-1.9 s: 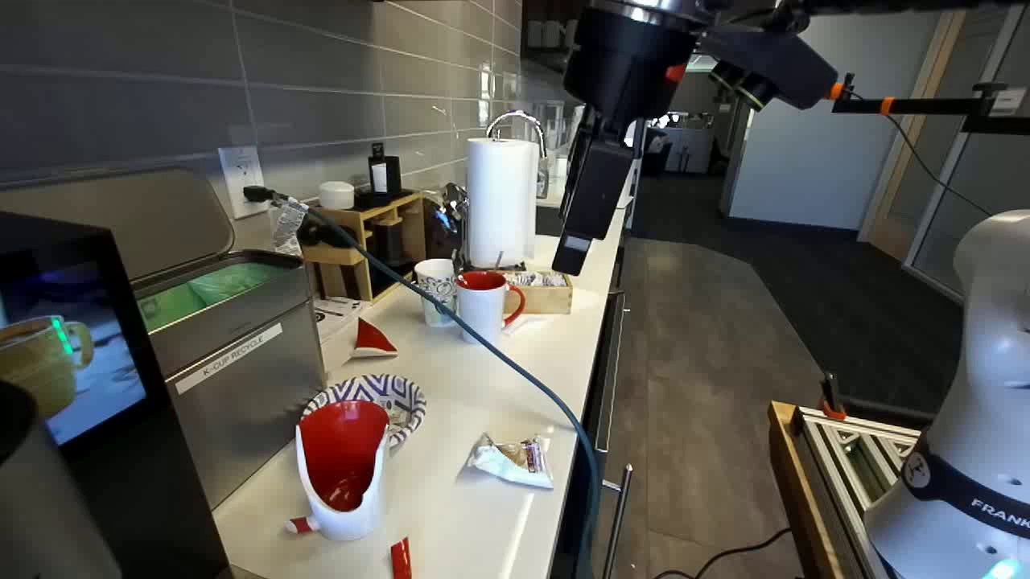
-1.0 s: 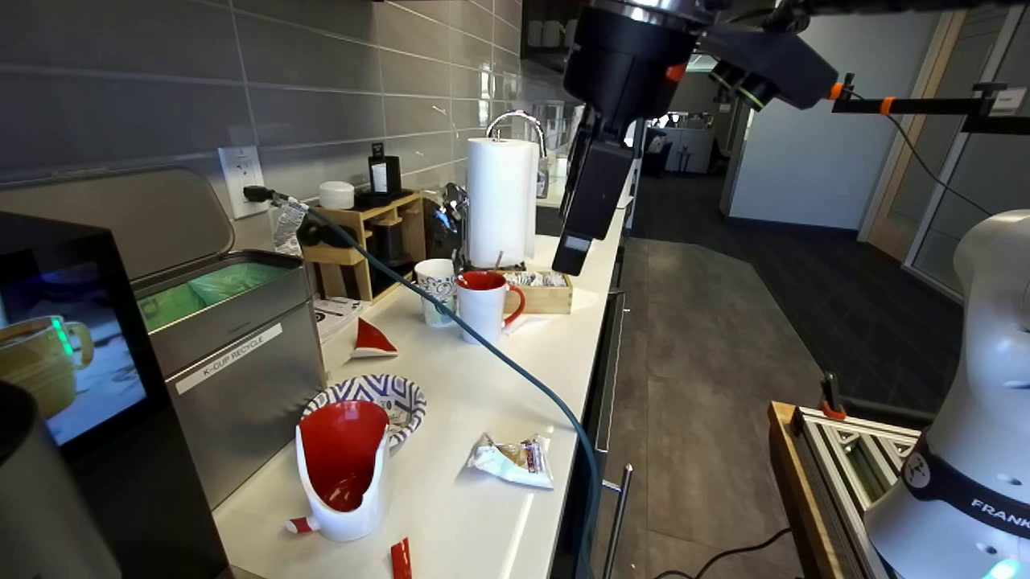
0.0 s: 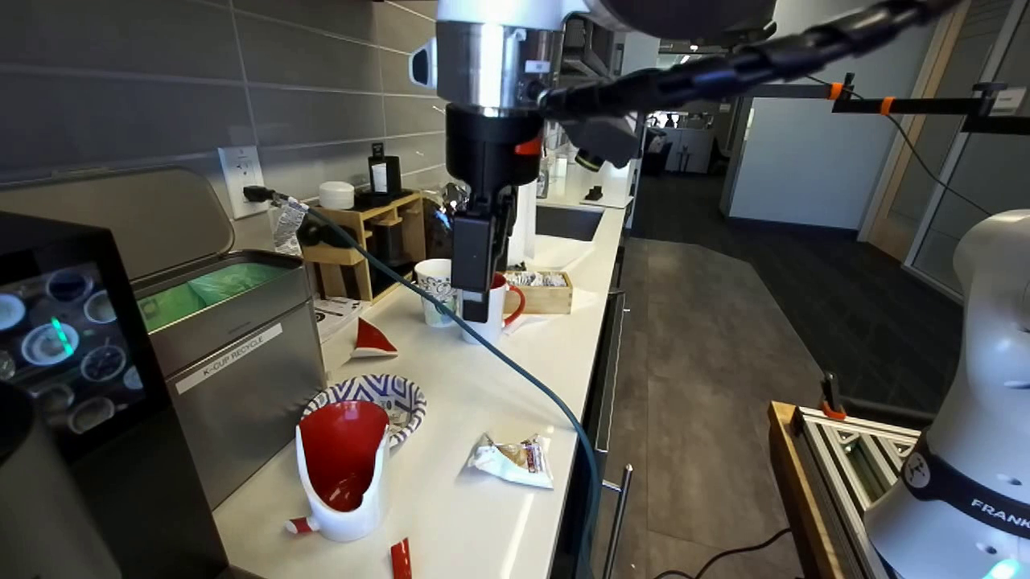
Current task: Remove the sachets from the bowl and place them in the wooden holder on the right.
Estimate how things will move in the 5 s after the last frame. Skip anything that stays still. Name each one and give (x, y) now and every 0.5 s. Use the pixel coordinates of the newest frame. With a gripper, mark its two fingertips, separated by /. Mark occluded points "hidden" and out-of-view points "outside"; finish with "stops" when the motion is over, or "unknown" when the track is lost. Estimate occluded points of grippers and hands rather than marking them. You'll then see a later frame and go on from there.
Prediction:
broken red and white mug: (343, 471) (343, 471) (343, 471) (343, 471) (343, 471) (343, 471) (343, 471) (341, 473) (339, 475) (336, 481) (331, 494)
gripper: (496, 269)/(478, 316) (489, 276)/(467, 323) (462, 324)/(440, 369) (436, 334)/(419, 371) (435, 334)/(418, 371) (425, 334)/(408, 371) (394, 345)/(373, 382) (410, 371)/(392, 410) (396, 379)/(377, 420) (393, 380)/(374, 421) (385, 396)/(369, 441)

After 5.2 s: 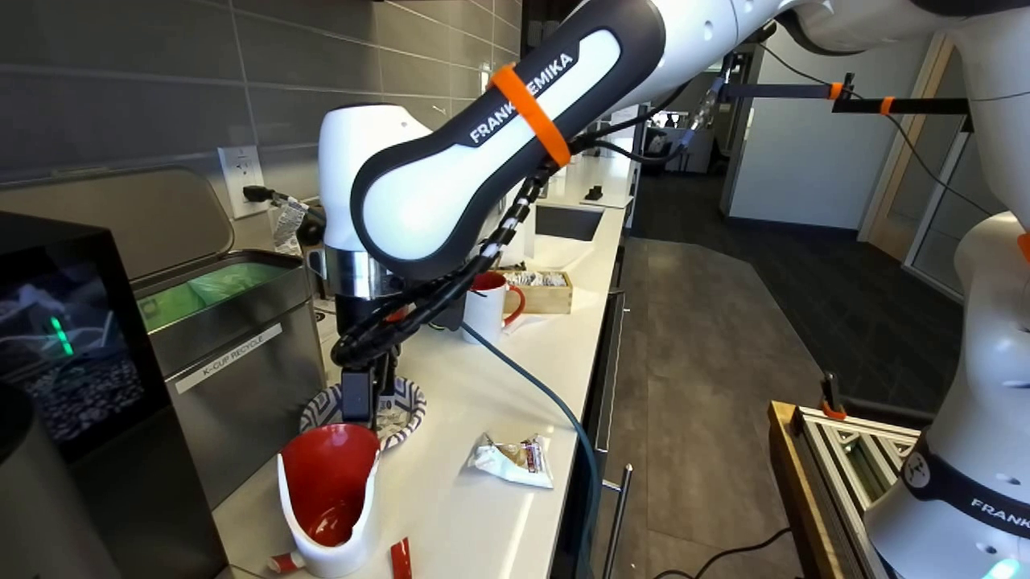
white sachets: (383, 421) (383, 421) (383, 421) (380, 420) (373, 408) (379, 376) (405, 328) (459, 259) (490, 225) (499, 217) (518, 228)
gripper: (387, 394)/(371, 438) (387, 389)/(366, 428) (384, 406)/(363, 441) (376, 414)/(364, 432) (366, 415)/(365, 416) (368, 383)/(368, 384) (401, 337)/(400, 337) (456, 257)/(456, 257) (488, 234)/(487, 234) (490, 218)/(489, 217) (521, 223)/(520, 223)

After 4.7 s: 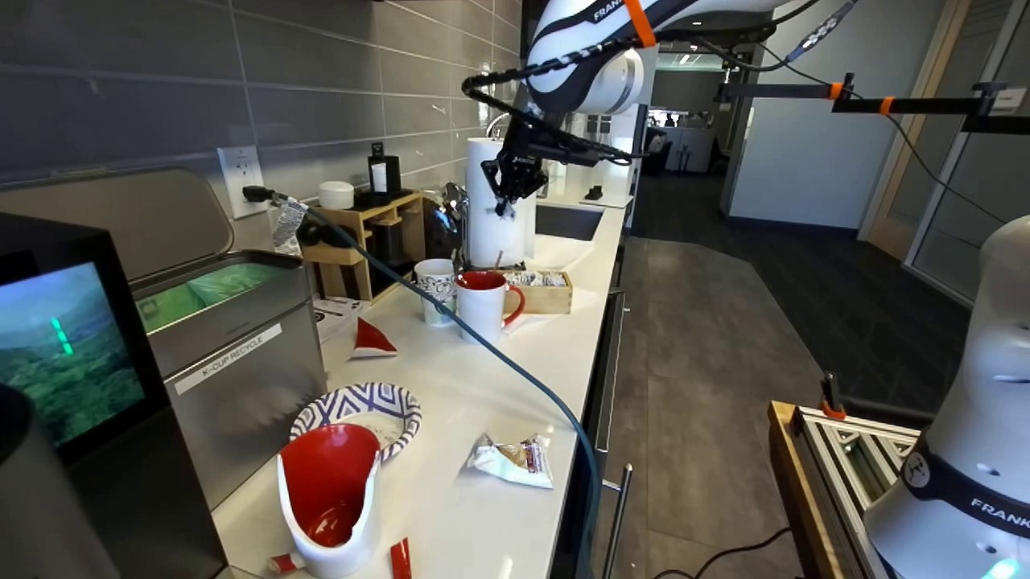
white sachets: (504, 214) (530, 240) (542, 253) (541, 265) (538, 275) (532, 277) stops
gripper: (502, 215)/(501, 215) (536, 239)/(535, 239) (546, 254)/(545, 254) (545, 262)/(544, 262) (540, 276)/(539, 276) (534, 277)/(533, 277) (528, 276)/(527, 276) (529, 278)/(527, 279) (545, 274)/(524, 278) (553, 251)/(515, 259) (559, 242)/(520, 251)

